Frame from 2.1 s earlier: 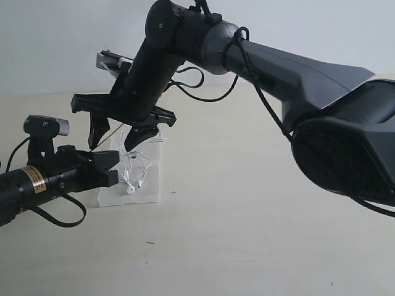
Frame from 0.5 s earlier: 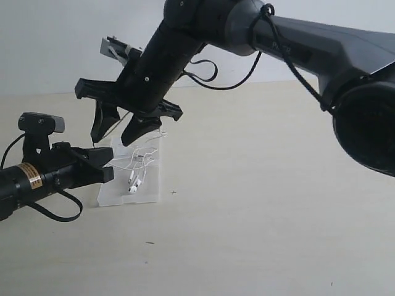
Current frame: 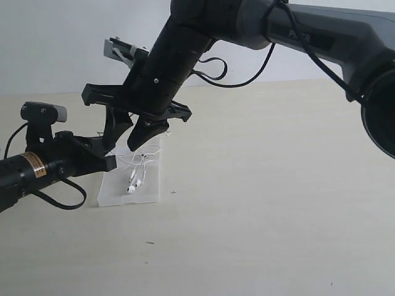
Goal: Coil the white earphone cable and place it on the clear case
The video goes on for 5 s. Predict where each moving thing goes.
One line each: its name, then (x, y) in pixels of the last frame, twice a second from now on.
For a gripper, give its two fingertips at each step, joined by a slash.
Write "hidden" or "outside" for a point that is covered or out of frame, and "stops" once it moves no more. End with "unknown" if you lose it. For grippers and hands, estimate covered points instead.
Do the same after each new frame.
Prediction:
robot's left gripper: (114, 141)/(115, 141) (115, 126)/(116, 126) (117, 115)/(117, 115) (116, 104)/(117, 105) (109, 131)/(109, 131) (127, 151)/(128, 151) (138, 137)/(138, 137) (119, 132)/(119, 131) (119, 131)/(119, 131) (106, 131)/(106, 130) (70, 138)/(70, 138)
robot's right gripper: (102, 147)/(129, 149) (85, 144)/(122, 149) (90, 159)/(126, 165) (88, 163)/(125, 168) (107, 140)/(143, 140) (143, 131)/(174, 123) (160, 128)/(187, 119) (139, 156)/(139, 156) (101, 161)/(102, 161) (115, 154)/(115, 154) (131, 97)/(132, 97)

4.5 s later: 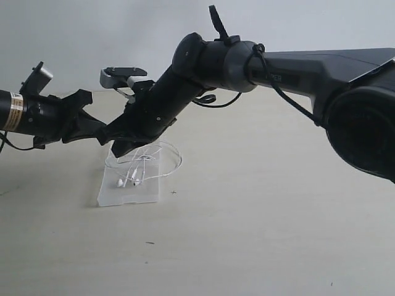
robot's left gripper: (106, 131)/(106, 130) (70, 138)/(70, 138) (5, 161)/(6, 160) outside outside outside outside outside outside outside outside
robot's right gripper: (115, 154)/(115, 154) (131, 97)/(132, 97) (222, 97)/(223, 97) (313, 202)/(313, 201) outside outside outside outside outside stops

